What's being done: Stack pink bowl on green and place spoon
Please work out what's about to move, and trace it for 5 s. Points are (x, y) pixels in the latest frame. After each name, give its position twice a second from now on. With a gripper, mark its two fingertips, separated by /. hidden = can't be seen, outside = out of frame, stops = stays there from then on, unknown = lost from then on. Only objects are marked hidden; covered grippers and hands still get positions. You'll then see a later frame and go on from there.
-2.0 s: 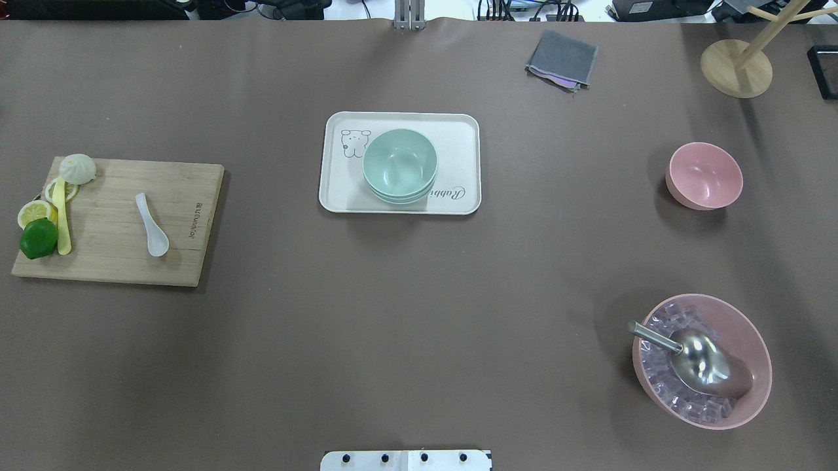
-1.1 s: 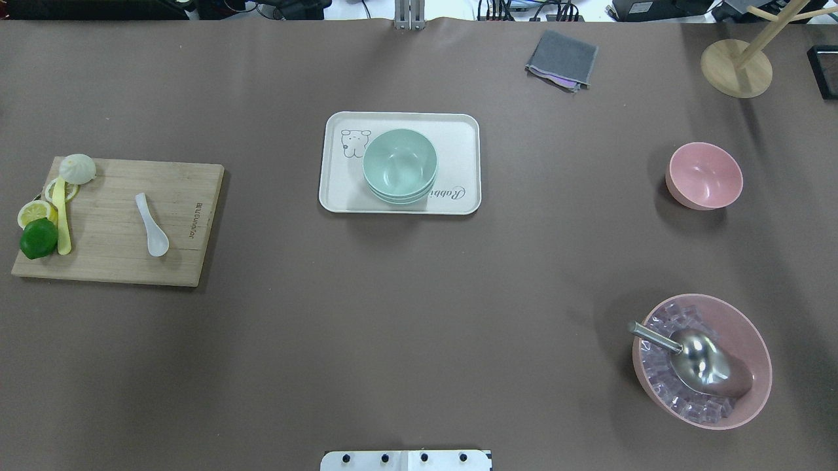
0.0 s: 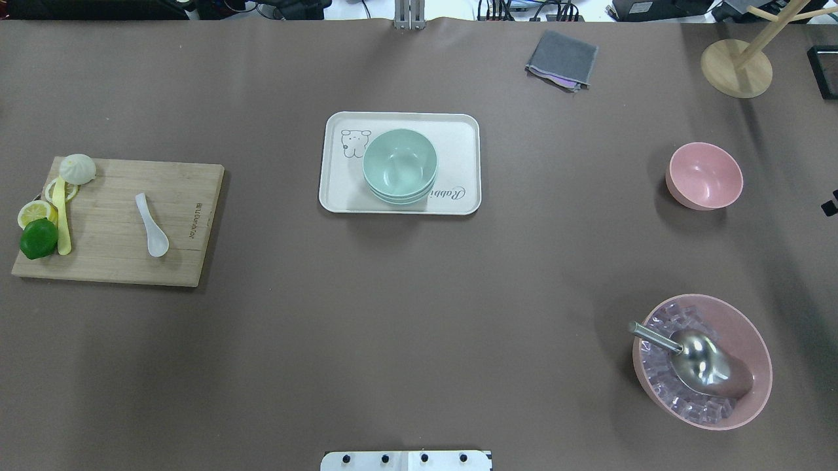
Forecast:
small pink bowl: (704, 177) (704, 177) (704, 177) (701, 178) (653, 154) (525, 142) (434, 148) (402, 157) stops
robot's left gripper: outside outside outside outside outside outside/(22, 210) outside/(29, 213) outside/(42, 209) (73, 213)/(126, 200) (122, 219)/(167, 204) (143, 216)/(162, 209)
robot's right gripper: (827, 211)/outside (750, 186)/(789, 182) (719, 179)/(752, 174) (724, 182)/(730, 181) (687, 158)/(690, 158) (561, 159)/(563, 160) (467, 169)/(469, 170) (439, 176)/(441, 177) (434, 180)/(436, 181) (425, 174)/(454, 187) (424, 170)/(469, 191)

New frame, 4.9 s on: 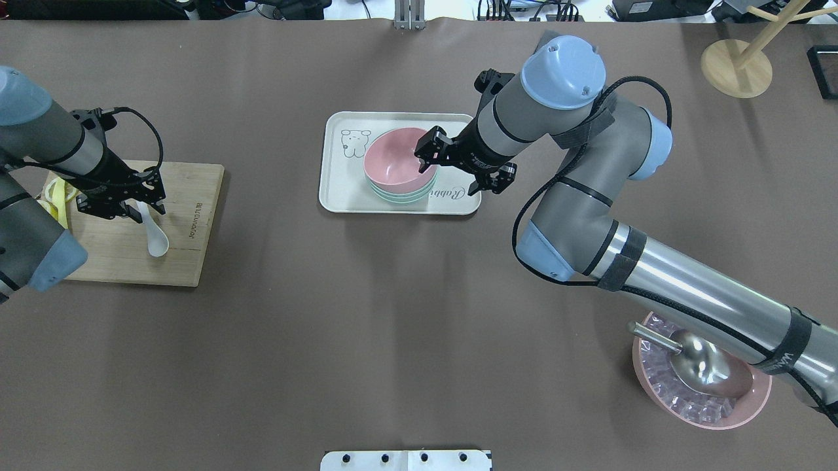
white ceramic spoon: (153, 228) (179, 219) (277, 174) (388, 147) stops
robot's left gripper: (137, 218)/(164, 208) (168, 204)/(170, 203) (271, 156)/(273, 154) (374, 128)/(376, 126) (375, 139)/(397, 120) (269, 179)/(311, 154) (85, 183)/(130, 176) outside outside outside outside
robot's right gripper: (424, 170)/(469, 191) (439, 167)/(483, 188) (519, 151)/(562, 175) (578, 156)/(621, 175) (587, 156)/(630, 175) (635, 146)/(677, 164) (764, 149)/(805, 157) outside outside stops

